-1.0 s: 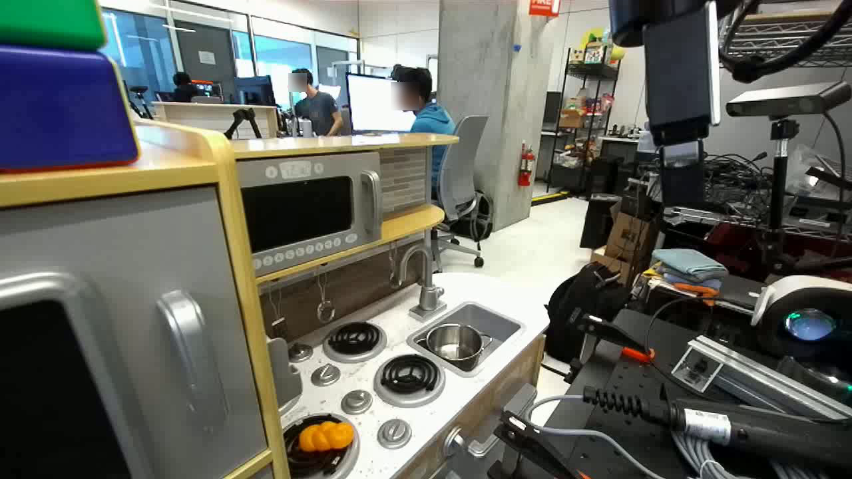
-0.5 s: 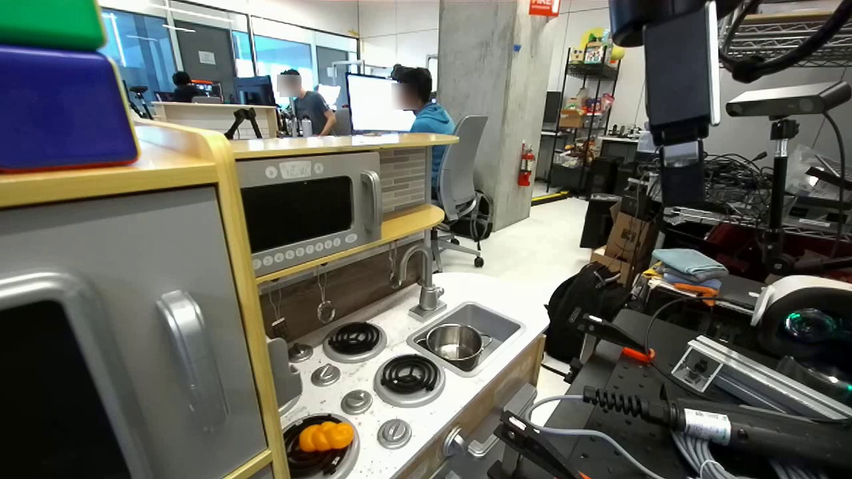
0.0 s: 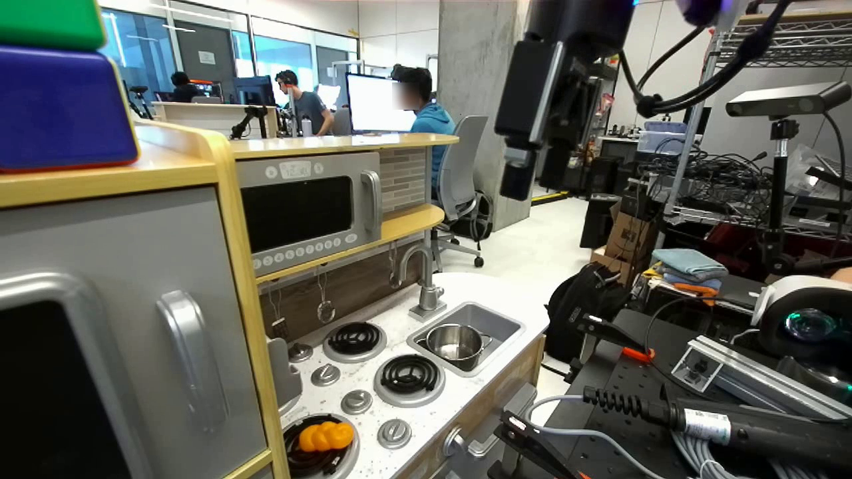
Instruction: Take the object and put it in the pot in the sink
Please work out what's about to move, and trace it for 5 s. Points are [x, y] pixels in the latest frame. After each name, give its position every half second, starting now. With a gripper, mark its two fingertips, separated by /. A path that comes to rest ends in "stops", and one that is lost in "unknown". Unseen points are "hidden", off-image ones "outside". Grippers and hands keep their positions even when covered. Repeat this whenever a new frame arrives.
gripper: [554, 187]/[522, 198] [482, 182]/[441, 189] [487, 170]/[479, 180] [490, 178]/[511, 199] [481, 186]/[500, 211] [439, 248]/[451, 290] [419, 285]/[423, 328] [416, 290]/[418, 333] [381, 351]/[361, 391] [358, 371]/[333, 411] [341, 399]/[316, 446]

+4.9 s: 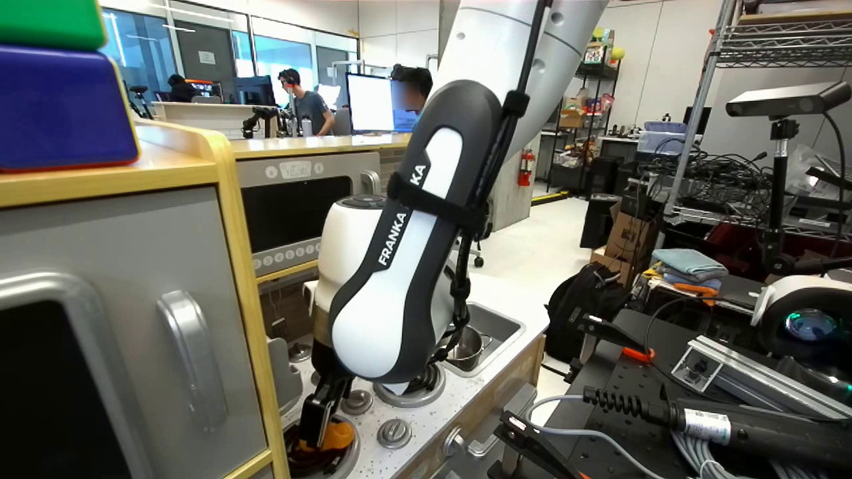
orange toy food: [326, 436] [330, 424] [363, 403] [409, 378] [456, 352] [457, 348] [451, 348] [451, 352] [454, 355] [458, 357] [461, 359]
gripper: [342, 397]/[317, 443] [336, 413]/[322, 439] [330, 395]/[318, 415] [403, 344]/[393, 358] [467, 340]/[455, 351] [463, 350]/[449, 360] [458, 348]/[442, 356] [464, 351]/[446, 360] [473, 341]/[443, 356] [450, 325]/[417, 340] [441, 321]/[408, 337]

